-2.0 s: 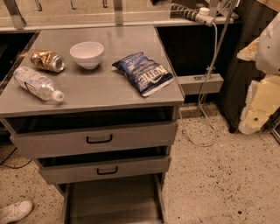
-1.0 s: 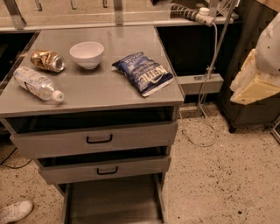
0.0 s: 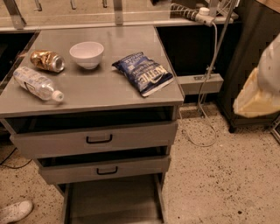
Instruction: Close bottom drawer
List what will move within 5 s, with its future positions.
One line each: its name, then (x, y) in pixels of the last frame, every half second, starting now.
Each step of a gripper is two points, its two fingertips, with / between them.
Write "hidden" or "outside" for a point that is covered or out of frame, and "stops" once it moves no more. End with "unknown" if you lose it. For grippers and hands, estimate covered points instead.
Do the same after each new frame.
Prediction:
robot gripper with yellow fingers: (234, 105)/(235, 112) (229, 150)/(230, 156) (226, 176)/(227, 182) (220, 186)/(222, 191) (202, 213)/(203, 219) outside outside outside outside outside outside

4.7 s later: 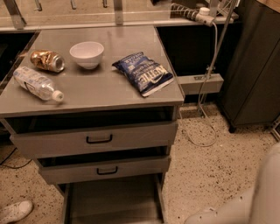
grey drawer with black handle: (114, 207) (114, 207) (114, 207) (114, 207) (114, 207) (114, 207) (114, 207) (114, 206) (113, 203) stops

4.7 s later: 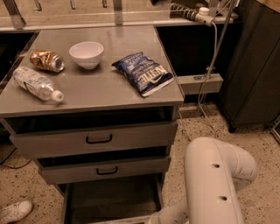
grey drawer with black handle: (113, 201) (113, 201) (113, 201) (113, 201) (112, 198) (112, 195) stops
robot gripper with yellow fingers: outside outside outside outside outside outside outside outside (137, 221)/(136, 222) (134, 216)/(133, 219) (131, 212)/(129, 215)

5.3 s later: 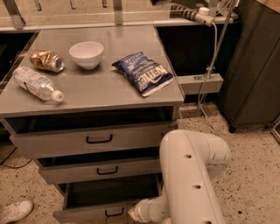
grey drawer with black handle: (112, 194) (112, 194) (112, 192) (111, 188) (111, 184) stops
robot gripper with yellow fingers: (129, 210)/(128, 213) (129, 210)/(128, 213) (128, 213)/(126, 215) (125, 217)/(124, 219) (123, 221)/(122, 222) (124, 217)/(122, 220) (128, 209)/(126, 212) (127, 203)/(125, 206) (125, 198)/(123, 201) (124, 194)/(122, 197) (123, 192)/(121, 195)

